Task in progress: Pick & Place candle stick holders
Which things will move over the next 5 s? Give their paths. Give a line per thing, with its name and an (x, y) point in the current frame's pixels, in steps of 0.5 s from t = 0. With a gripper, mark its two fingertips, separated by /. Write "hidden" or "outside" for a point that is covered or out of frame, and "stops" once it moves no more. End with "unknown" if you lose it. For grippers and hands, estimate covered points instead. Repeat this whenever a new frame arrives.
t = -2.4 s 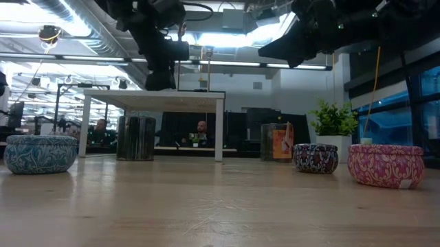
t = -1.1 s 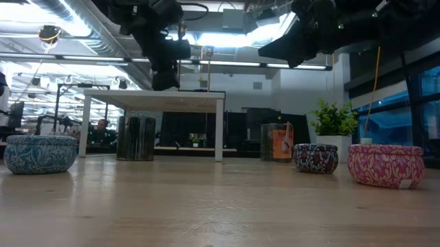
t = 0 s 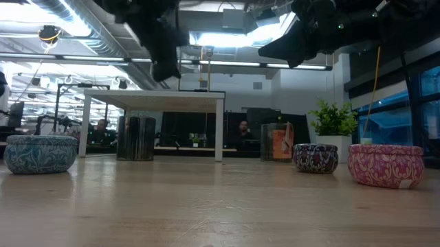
robot's left gripper: (179, 76)/(179, 76) (166, 58)/(166, 58) (156, 52)/(156, 52) (163, 37)/(163, 37) (166, 42)/(166, 42) (170, 40)/(170, 40) stops
robot's right gripper: (259, 54)/(259, 54) (259, 51)/(259, 53) (301, 42)/(294, 56) outside outside outside outside outside outside outside outside

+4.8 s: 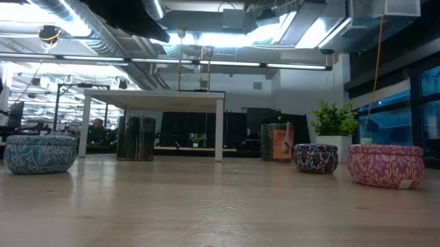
gold candlestick holder: hidden hidden hidden hidden hidden (333, 55) (309, 57) (267, 60) (234, 63) (232, 64) (229, 64)
robot's left gripper: (170, 40)/(170, 40) (170, 40)/(170, 40) (170, 40)/(170, 40) (171, 40)/(170, 39) (183, 18)/(186, 12) (210, 8)/outside (234, 20)/(236, 2) (247, 16)/outside (248, 22)/(251, 2) (252, 19)/outside (255, 17)/(258, 5)
robot's right gripper: outside outside outside outside outside (368, 2)/(367, 6) (291, 7)/(291, 10) (260, 27)/(259, 29) (242, 33)/(242, 34) (238, 32)/(238, 34) (240, 35)/(239, 37)

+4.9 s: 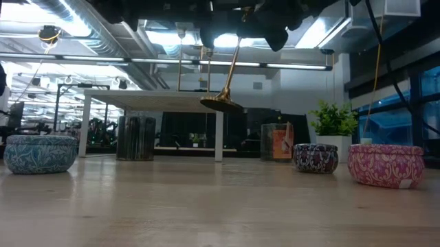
gold candlestick holder: (230, 64) (222, 64) (211, 62) (185, 51) (159, 40) (141, 37) (150, 60) (153, 64) (156, 69) stops
robot's left gripper: (255, 17)/(258, 3) (256, 17)/(257, 10) (232, 17)/(233, 11) outside outside outside (157, 38)/(161, 37) (158, 54)/(162, 52) (160, 53)/(164, 52) (161, 53)/(167, 50) (155, 54)/(164, 50)
robot's right gripper: (239, 34)/(239, 36) (240, 36)/(239, 37) (235, 17)/(233, 27) (231, 8)/(229, 22) (231, 9)/(229, 20) (255, 19)/(251, 26) (273, 38)/(267, 45) (270, 50)/(266, 57) stops

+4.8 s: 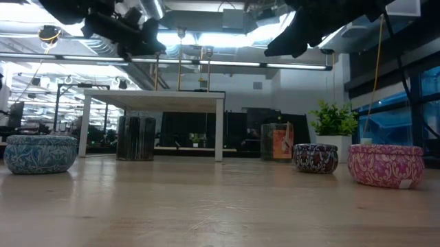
robot's left gripper: (157, 52)/(165, 49) (149, 50)/(159, 46) (143, 39)/(150, 33) (149, 40)/(151, 32) (149, 40)/(149, 31) (149, 43)/(148, 34) (148, 52)/(147, 44) (150, 49)/(149, 41) (151, 47)/(151, 38) (152, 45)/(153, 36) (154, 54)/(155, 45)
robot's right gripper: (269, 49)/(265, 55) (270, 50)/(266, 57) (269, 50)/(266, 56) (269, 49)/(265, 56) (271, 52)/(267, 59) (291, 61)/(283, 70) (294, 77)/(291, 84) (316, 78)/(310, 86) (331, 81)/(325, 87) (340, 77)/(333, 82) (341, 88)/(334, 91)

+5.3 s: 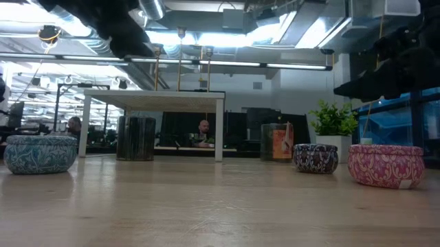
blue patterned candle tin: (41, 154) (41, 154) (41, 154) (41, 154) (41, 154) (41, 154) (41, 151) (45, 136) (108, 86) (125, 63) (123, 72)
robot's left gripper: (153, 55)/(149, 42) (124, 49)/(99, 28) (83, 92)/(32, 67) (74, 126)/(19, 119) (75, 129)/(25, 124) (70, 141)/(12, 138) (67, 161)/(5, 169) (62, 152)/(15, 156) (127, 93)/(120, 86) (131, 65)/(141, 62) (115, 78)/(128, 78)

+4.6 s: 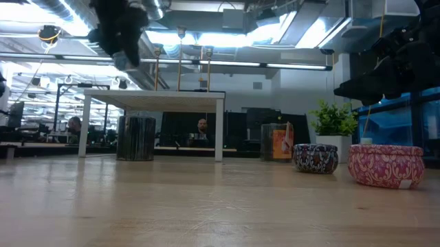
blue patterned candle tin: (125, 60) (122, 75) (129, 91) stops
robot's left gripper: (124, 68)/(135, 67) (118, 81)/(130, 82) (126, 98)/(136, 97) (123, 93)/(137, 91) (118, 63)/(132, 60) (126, 50)/(138, 38) (123, 78)/(133, 69) (121, 110)/(138, 109) (121, 121)/(142, 127) (119, 118)/(143, 123) (122, 126)/(149, 126)

